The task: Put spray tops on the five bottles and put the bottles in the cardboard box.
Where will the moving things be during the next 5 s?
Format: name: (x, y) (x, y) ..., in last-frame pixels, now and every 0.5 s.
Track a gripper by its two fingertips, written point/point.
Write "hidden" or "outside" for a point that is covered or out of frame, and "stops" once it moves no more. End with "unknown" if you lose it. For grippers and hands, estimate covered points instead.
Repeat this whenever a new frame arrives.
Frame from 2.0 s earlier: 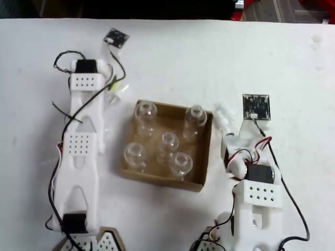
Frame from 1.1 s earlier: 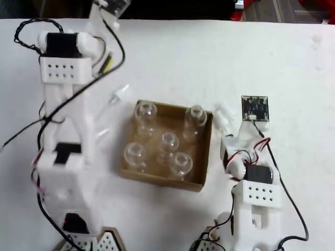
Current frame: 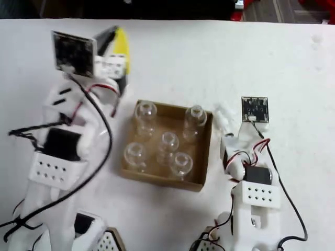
left gripper: (116, 26)/(120, 28) (101, 40)/(105, 40) (89, 60)/(93, 60) (83, 91)/(87, 92) (80, 123)/(83, 123) (85, 152)/(88, 152) (86, 158)/(90, 158) stops
right gripper: (232, 133)/(250, 134) (232, 132)/(250, 134) (234, 132)/(252, 134) (238, 133)/(259, 136) (234, 143)/(254, 144) (217, 165)/(235, 163) (217, 173)/(234, 169) stops

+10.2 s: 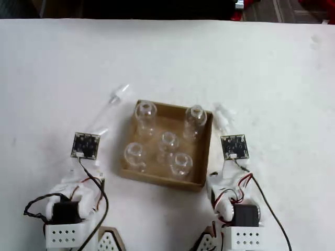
left gripper: (86, 158)/(90, 158) (86, 158)/(90, 158) (86, 158)/(90, 158) (86, 158)/(90, 158) (86, 158)/(90, 158) (86, 158)/(90, 158) (86, 158)/(90, 158) (86, 158)/(90, 158) (86, 157)/(90, 158) (81, 148)/(85, 149) (62, 119)/(66, 121)

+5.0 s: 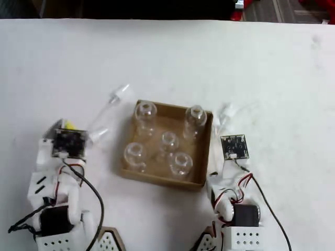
white spray top: (114, 99) (114, 99) (114, 99) (114, 99) (114, 99) (114, 99) hidden hidden hidden (125, 53) (125, 54)
left gripper: (62, 119)/(66, 121) (81, 95)/(85, 98) (103, 81)/(111, 87) (120, 81)/(132, 89) (119, 89)/(129, 97) (118, 86)/(126, 92) (116, 71)/(124, 77) (117, 30)/(129, 32) (119, 36)/(133, 40) (120, 44)/(136, 49) (119, 42)/(136, 45)

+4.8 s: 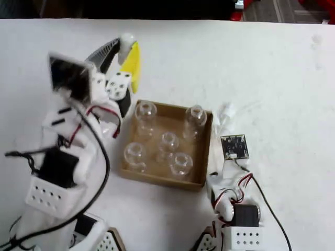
white spray top: (126, 50) (125, 60) (131, 58) (132, 61) (134, 75) (140, 91) (144, 99) (146, 106) (147, 110) stops
clear plastic bottle: (146, 119) (146, 119) (146, 119) (146, 119) (146, 119) (146, 122) (146, 126) (146, 129) stops
left gripper: (120, 38)/(137, 41) (117, 49)/(134, 50) (123, 48)/(140, 48) (124, 50)/(141, 51) (128, 64)/(142, 65) (134, 80)/(147, 82) (139, 90)/(152, 92) (141, 96)/(156, 99) (138, 98)/(154, 101) (122, 94)/(138, 96) (99, 102)/(111, 106)

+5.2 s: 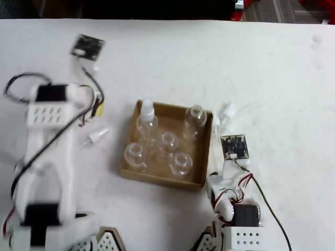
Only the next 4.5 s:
white spray top: (92, 139) (92, 139) (92, 139) (92, 139) (92, 139) hidden hidden hidden hidden (115, 124)
left gripper: (90, 109)/(100, 115) (96, 120)/(105, 126) (97, 124)/(106, 131) (97, 127)/(108, 136) (95, 128)/(106, 136) (93, 120)/(104, 128) (91, 112)/(102, 120) (92, 108)/(105, 116) (96, 109)/(111, 114) (99, 109)/(117, 113)

